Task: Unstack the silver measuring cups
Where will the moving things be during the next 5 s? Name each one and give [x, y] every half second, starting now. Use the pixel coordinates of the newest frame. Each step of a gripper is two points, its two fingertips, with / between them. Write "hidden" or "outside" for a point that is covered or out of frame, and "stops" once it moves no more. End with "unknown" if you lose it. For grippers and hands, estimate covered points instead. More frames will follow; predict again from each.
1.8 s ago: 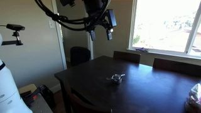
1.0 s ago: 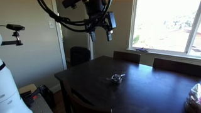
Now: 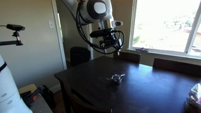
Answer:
gripper: [118, 55]/[107, 55] [119, 55]/[108, 55] [119, 59]/[109, 58] [118, 66]/[109, 65] [119, 67]/[110, 66] [119, 69]/[110, 67] [118, 74]/[109, 72] [119, 74]/[110, 73] [119, 78]/[110, 76] stops

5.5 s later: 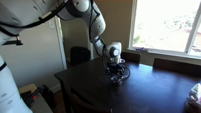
small silver measuring cup: [116, 79] [114, 82] [111, 84] [111, 84] [111, 84] [111, 84] [111, 84] [111, 84] [111, 84] [113, 83] [113, 82]
medium silver measuring cup: [117, 80] [114, 83] [112, 85] [112, 85] [112, 85] [112, 85] [112, 85] [112, 85] [112, 85] [114, 85] [114, 84]
large silver measuring cup: [117, 81] [115, 84] [113, 86] [113, 86] stops
gripper: [118, 81]/[109, 79] [115, 83]/[105, 82] [113, 84]/[103, 83] [116, 76]/[106, 75] [115, 77]/[106, 75] [114, 79]/[105, 77] [114, 82]/[105, 79] [114, 83]/[106, 81] [113, 83]/[108, 82] [111, 82]/[110, 82] [111, 81]/[110, 81]

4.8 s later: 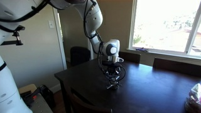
small silver measuring cup: [113, 83] [112, 82] [112, 81] [110, 77] [105, 78] [102, 80] stops
gripper: [111, 81]/[110, 81] [111, 81]/[110, 80] [110, 80]/[109, 80] [108, 76]/[108, 76] [103, 77]/[103, 77] [100, 80]/[99, 80] [102, 79]/[98, 79] [109, 72]/[100, 72] [116, 70]/[106, 70] [121, 70]/[111, 71] [123, 76]/[113, 76]

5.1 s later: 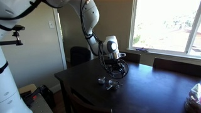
medium silver measuring cup: [113, 84] [113, 84] [113, 84] [113, 84] [113, 84] [114, 83] [114, 82] [114, 81] [114, 81] [112, 81] [110, 80]
large silver measuring cup: [114, 85] [114, 85] [114, 85] [114, 85] [114, 85] [115, 84] [115, 83] [116, 82] [115, 82] [113, 81] [111, 80]
gripper: [123, 78]/[114, 77] [123, 80]/[114, 79] [123, 83]/[114, 82] [123, 83]/[115, 82] [121, 84]/[118, 84] [120, 84]/[119, 84] [120, 82]/[119, 82] [120, 80]/[119, 80] [119, 79]/[118, 79] [118, 80]/[117, 80] [115, 80]/[115, 80]

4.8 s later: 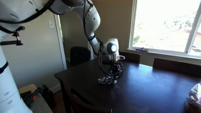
medium silver measuring cup: [111, 80] [110, 80] [111, 80] [111, 80] [111, 80] [111, 80] [111, 80] [112, 79] [114, 78] [115, 74] [117, 71]
gripper: [116, 80]/[115, 80] [116, 81]/[113, 80] [119, 78]/[112, 77] [123, 74]/[113, 74] [123, 78]/[112, 78] [122, 81]/[111, 83] [120, 82]/[112, 83] [118, 83]/[114, 84] [118, 82]/[117, 82] [120, 79]/[119, 79] [122, 74]/[121, 74]

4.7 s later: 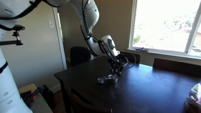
medium silver measuring cup: [115, 71] [119, 71] [123, 71] [126, 78] [129, 83] [129, 83] [130, 83] stops
gripper: [120, 77]/[119, 77] [124, 73]/[123, 74] [130, 76]/[129, 77] [132, 83]/[132, 84] [133, 88]/[133, 88] [133, 88]/[132, 88] [135, 84]/[129, 85] [134, 77]/[125, 79] [127, 74]/[117, 74] [117, 76]/[108, 75] [112, 78]/[105, 75]

